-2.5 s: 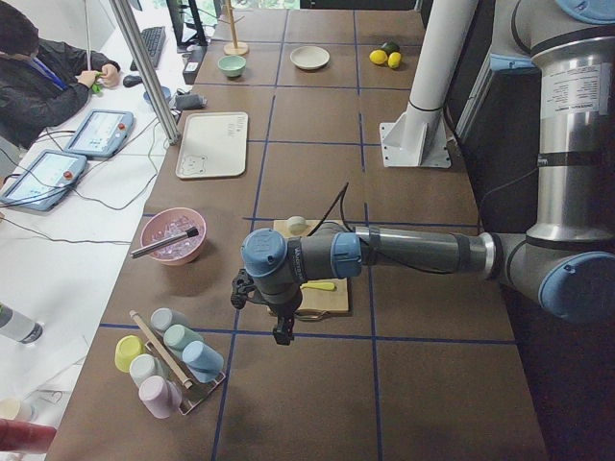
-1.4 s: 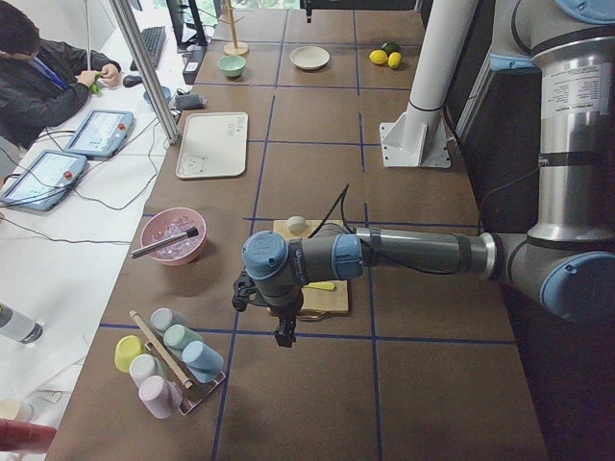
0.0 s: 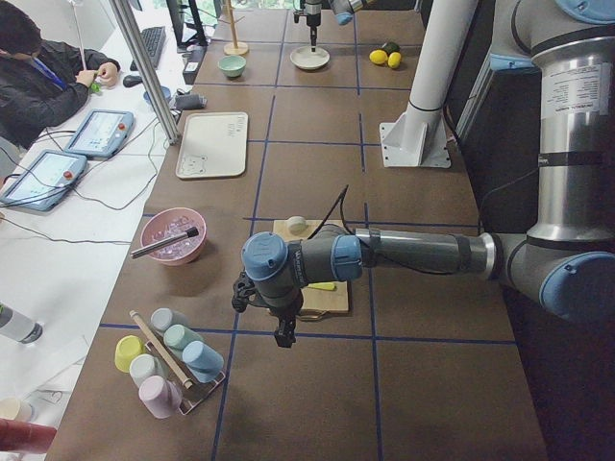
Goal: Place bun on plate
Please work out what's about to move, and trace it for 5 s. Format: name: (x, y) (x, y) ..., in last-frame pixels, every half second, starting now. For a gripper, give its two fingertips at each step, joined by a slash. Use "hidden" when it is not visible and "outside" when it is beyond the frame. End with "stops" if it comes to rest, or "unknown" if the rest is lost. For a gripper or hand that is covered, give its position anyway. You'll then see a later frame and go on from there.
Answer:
cream round plate: (309, 58) (307, 61) (305, 65) (299, 95) (298, 118) (301, 131) (303, 142) stops
robot's left gripper: (292, 341)/(299, 306) (292, 341)/(299, 306) (292, 341)/(299, 306) (292, 341)/(300, 306) (292, 340)/(300, 306) (292, 340)/(300, 305) (292, 341)/(299, 306) (293, 341)/(300, 306) (297, 341)/(304, 307) (281, 330)/(292, 297) (263, 315)/(275, 283)
robot's right gripper: (314, 54)/(314, 48) (314, 53)/(314, 52) (306, 55)/(306, 54) (299, 88)/(299, 88) (303, 118)/(303, 118) (307, 129)/(307, 127) (301, 127)/(303, 119) (283, 90)/(283, 80) (287, 46)/(282, 37) (308, 18)/(303, 10) (320, 7)/outside

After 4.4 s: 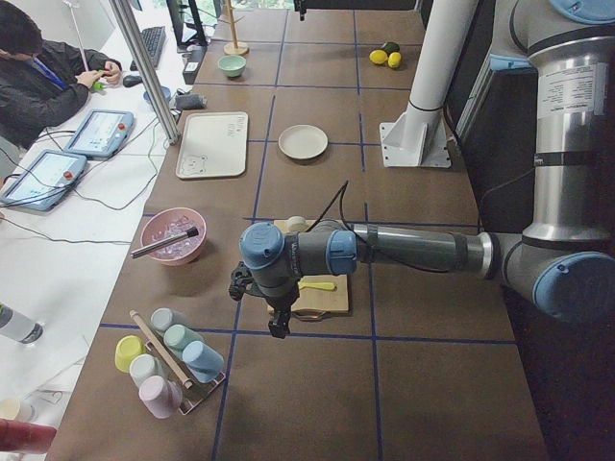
white bun: (296, 225) hidden hidden hidden (296, 225) (296, 225) (296, 224) (298, 206) (301, 180) (305, 154) (307, 140)
robot's left gripper: (288, 333)/(297, 300) (266, 321)/(279, 289) (265, 288)/(277, 259) (284, 249)/(288, 224) (295, 232)/(295, 210) (300, 236)/(300, 216) (300, 228)/(300, 223) (296, 197)/(296, 194) (306, 150)/(306, 148) (309, 143)/(308, 140) (310, 146)/(308, 138)
robot's right gripper: (301, 25)/(295, 16) (319, 9)/(317, 2) stops

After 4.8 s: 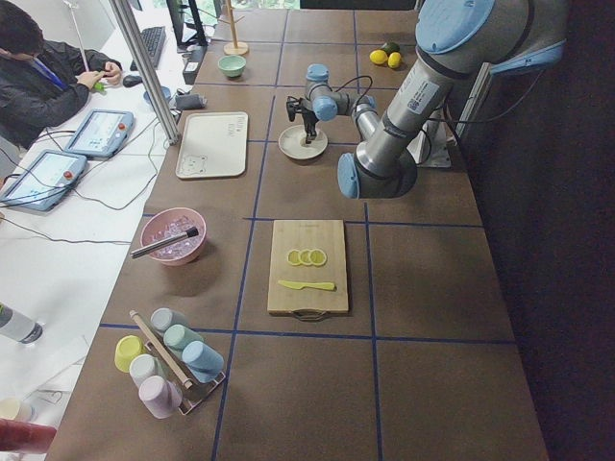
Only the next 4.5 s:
robot's left gripper: (309, 145)/(308, 140) (310, 143)/(307, 129) (311, 137)/(308, 122) (302, 161)/(305, 145) (284, 211)/(294, 189) (278, 280)/(287, 250) (294, 322)/(299, 288) (307, 333)/(310, 298) (307, 336)/(309, 301) (308, 338)/(309, 302)

